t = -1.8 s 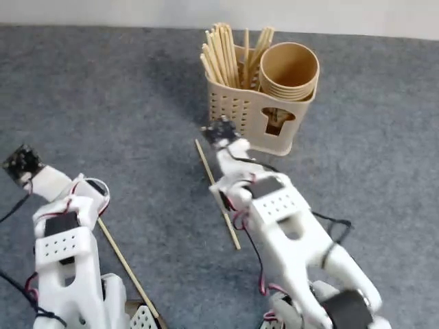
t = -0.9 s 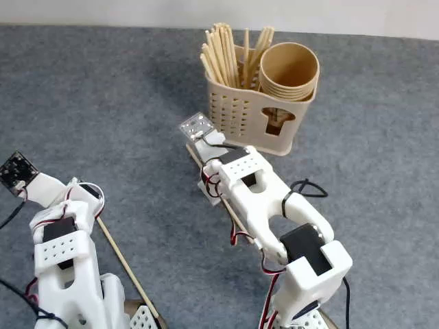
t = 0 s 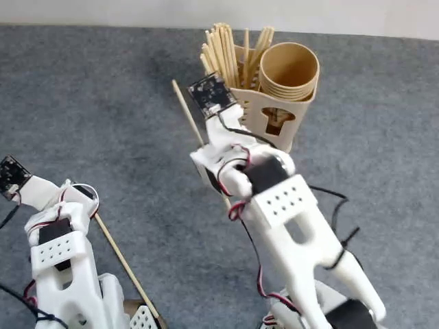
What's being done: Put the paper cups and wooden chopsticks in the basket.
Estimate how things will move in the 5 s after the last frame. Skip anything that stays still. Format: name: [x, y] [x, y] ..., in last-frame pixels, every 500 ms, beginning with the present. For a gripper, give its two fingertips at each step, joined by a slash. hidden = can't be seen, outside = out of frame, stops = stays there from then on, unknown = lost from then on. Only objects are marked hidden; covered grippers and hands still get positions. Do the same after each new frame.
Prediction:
wooden chopstick: [202, 146] [213, 41] [244, 8] [236, 32] [228, 55] [221, 74] stops
wooden chopstick: [124, 261] [124, 261] [124, 261] [124, 261] [124, 261] [124, 261] [124, 261] [124, 261] [125, 261] [127, 259] [141, 250]
left gripper: [75, 207]/[79, 204] [75, 207]/[79, 204] [75, 207]/[79, 204] [73, 208]/[76, 205] [70, 209]/[73, 206] [60, 213]/[63, 210] [27, 229]/[29, 225] [13, 237]/[15, 233] stops
right gripper: [206, 160]/[210, 158] [209, 50]/[217, 48] [239, 1]/[249, 1] [223, 37]/[234, 35] [207, 73]/[218, 70] [186, 123]/[198, 119] [140, 207]/[151, 198] [123, 240]/[133, 230] [121, 254]/[131, 245] [123, 261]/[130, 255] [136, 248]/[140, 244]

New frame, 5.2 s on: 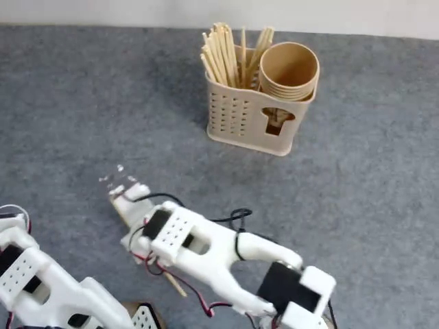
wooden chopstick: [147, 246] [165, 213] [180, 185] [198, 149] [226, 81] [244, 35] [222, 77] [200, 109] [178, 123] [169, 129] [169, 129]
left gripper: [14, 236]/[16, 232] [56, 207]/[59, 204] [73, 186]/[77, 183] [89, 170]/[93, 167] [100, 174]/[104, 172] [109, 178]/[113, 176] stops
right gripper: [142, 243]/[146, 239] [162, 211]/[166, 208] [176, 184]/[181, 181] [193, 148]/[199, 146] [221, 80]/[228, 79] [244, 24]/[252, 24] [246, 15]/[251, 15] [228, 37]/[233, 36] [181, 106]/[188, 101] [165, 135]/[175, 127] [173, 140]/[185, 130]

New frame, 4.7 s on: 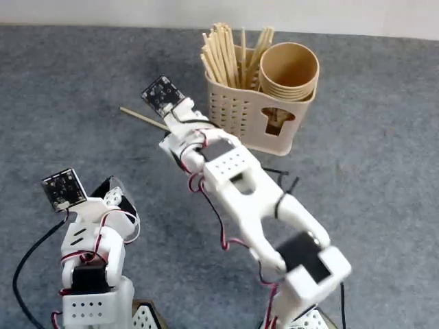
wooden chopstick: [169, 129] [169, 129] [169, 129] [173, 133] [185, 142] [182, 159] [182, 165] [178, 155] [173, 141] [168, 86] [213, 48]
right gripper: [167, 136]/[179, 127] [177, 142]/[190, 132] [186, 149]/[200, 137] [188, 150]/[199, 142] [193, 155]/[198, 151] [190, 170]/[194, 166] [187, 173]/[191, 170] [187, 166]/[191, 163] [188, 157]/[192, 154] [178, 117]/[185, 114] [213, 64]/[221, 61]

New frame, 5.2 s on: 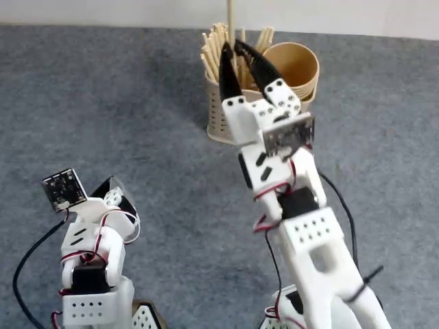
wooden chopstick: [231, 33] [243, 41] [237, 71] stops
left gripper: [110, 178]/[113, 176] [110, 178]/[113, 176] [110, 178]/[113, 176] [110, 178]/[113, 176] [110, 178]/[113, 176] [110, 178]/[113, 176] [110, 181]/[114, 179] [113, 215]/[117, 214] [114, 231]/[118, 231] stops
right gripper: [227, 43]/[236, 40] [239, 45]/[247, 44] [240, 45]/[259, 37] [248, 84]/[257, 82] [254, 131]/[258, 130] [266, 160]/[270, 159] [267, 186]/[271, 185] [266, 217]/[270, 216] [265, 230]/[270, 229] stops

